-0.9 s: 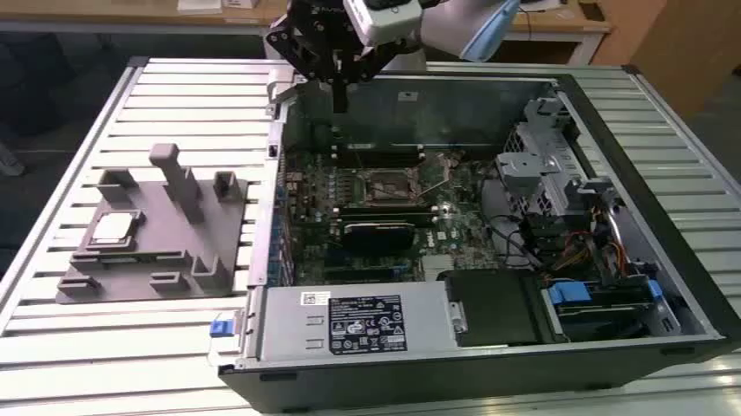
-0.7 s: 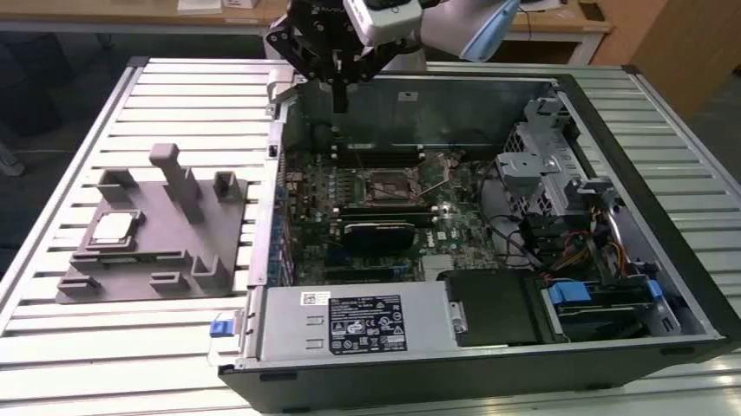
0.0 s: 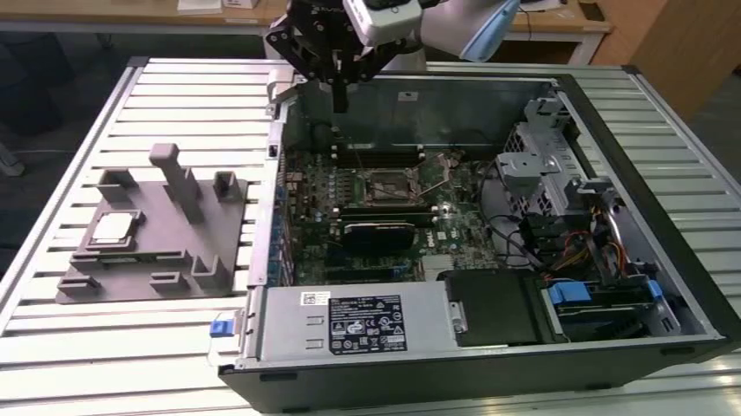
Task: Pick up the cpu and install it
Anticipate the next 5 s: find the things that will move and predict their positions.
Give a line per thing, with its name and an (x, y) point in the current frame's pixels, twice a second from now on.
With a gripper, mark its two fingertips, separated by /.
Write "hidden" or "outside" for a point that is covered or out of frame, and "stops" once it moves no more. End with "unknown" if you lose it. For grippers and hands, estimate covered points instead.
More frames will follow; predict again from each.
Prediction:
gripper: (343, 120)/(342, 120) (341, 120)/(340, 120) (336, 119)/(336, 119) (333, 119)/(332, 119) (327, 118)/(327, 118) (320, 118)/(320, 118) (313, 118)/(312, 118) (305, 118)/(305, 118) (297, 119)/(297, 119) (288, 120)/(288, 120) (278, 122)/(277, 122)

